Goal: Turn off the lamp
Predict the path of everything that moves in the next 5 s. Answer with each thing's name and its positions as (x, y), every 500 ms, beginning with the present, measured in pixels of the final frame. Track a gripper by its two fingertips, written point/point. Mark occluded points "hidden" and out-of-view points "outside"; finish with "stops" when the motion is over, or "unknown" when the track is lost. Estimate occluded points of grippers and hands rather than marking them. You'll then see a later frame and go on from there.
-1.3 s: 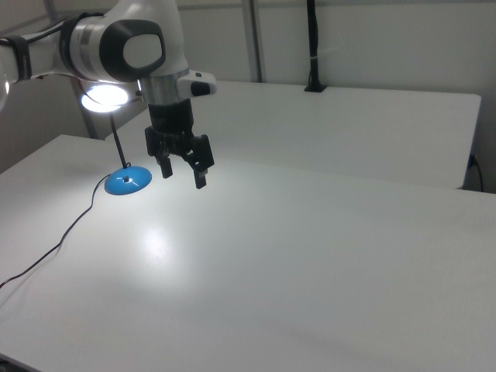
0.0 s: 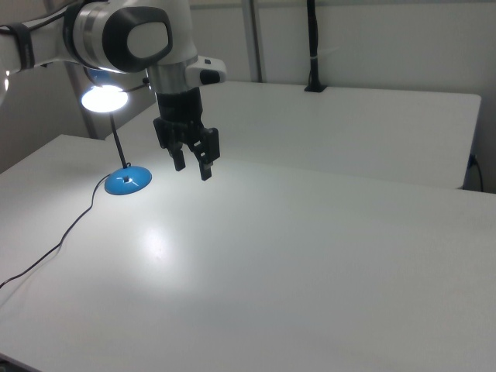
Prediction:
gripper: (207, 178)/(181, 169) (193, 179)/(193, 179) (160, 177)/(159, 177) (143, 176)/(143, 176) (139, 176)/(139, 177) (134, 177)/(134, 177) (125, 181)/(125, 181) (126, 177)/(126, 177) (127, 180)/(127, 180) (127, 181)/(126, 181) (131, 176)/(131, 176)

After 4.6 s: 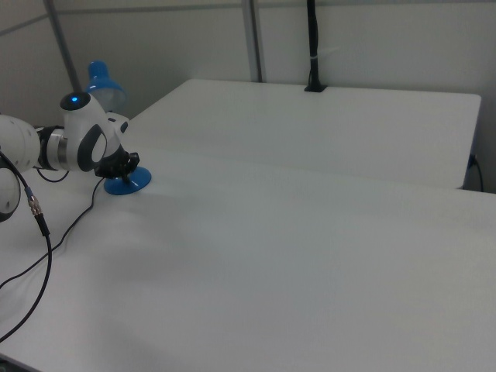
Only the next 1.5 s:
gripper: (127, 181)/(126, 181) (135, 174)/(134, 174) (167, 171)/(154, 172) (206, 175)/(173, 171)

